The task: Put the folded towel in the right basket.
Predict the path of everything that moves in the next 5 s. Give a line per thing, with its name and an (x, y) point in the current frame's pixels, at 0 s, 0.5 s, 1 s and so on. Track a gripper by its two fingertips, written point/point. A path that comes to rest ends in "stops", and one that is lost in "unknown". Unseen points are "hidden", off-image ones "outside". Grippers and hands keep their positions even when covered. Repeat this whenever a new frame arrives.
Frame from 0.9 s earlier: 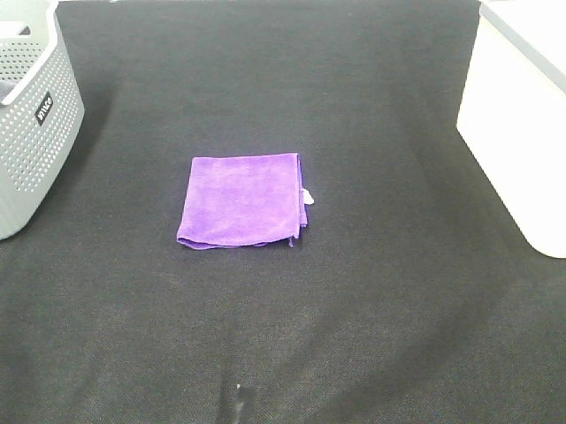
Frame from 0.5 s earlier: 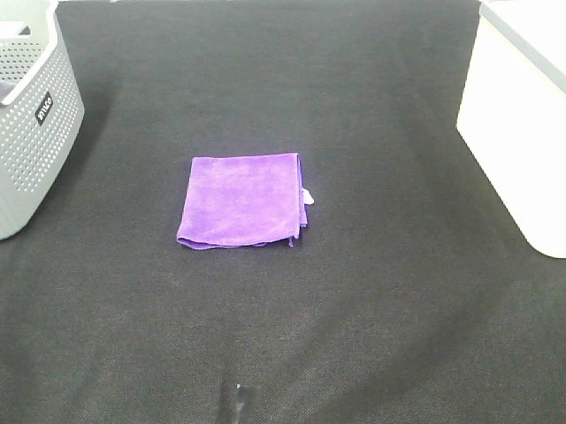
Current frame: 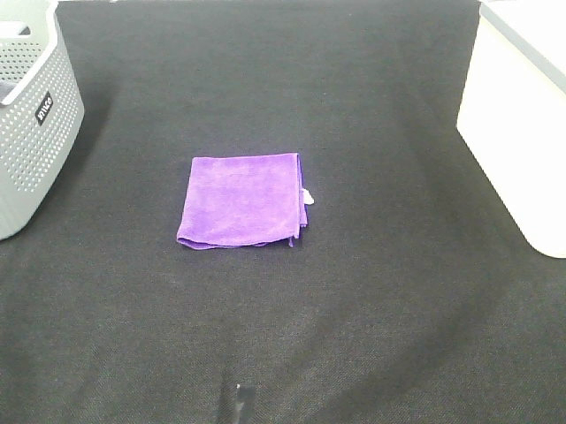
black robot gripper: outside outside outside outside outside outside outside outside (272, 108)/(335, 135) (281, 149)/(339, 171) (287, 178)/(341, 195)

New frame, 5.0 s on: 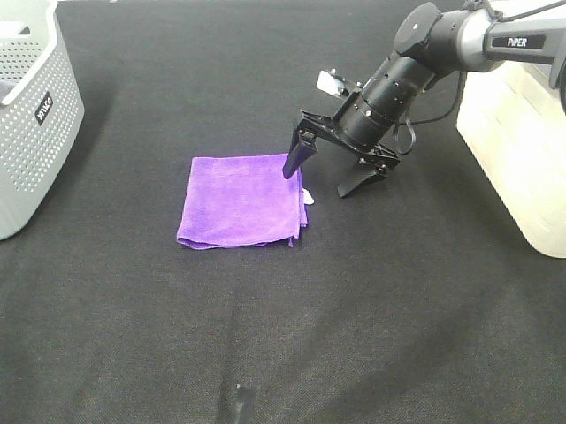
purple folded towel: (243, 201) (236, 204) (240, 198) (320, 148) (494, 58) hidden hidden hidden hidden hidden hidden
black robot gripper: (287, 178)/(341, 195) (250, 191)/(295, 194) (242, 188)/(266, 180) (260, 151)/(272, 148) outside outside outside outside outside outside outside

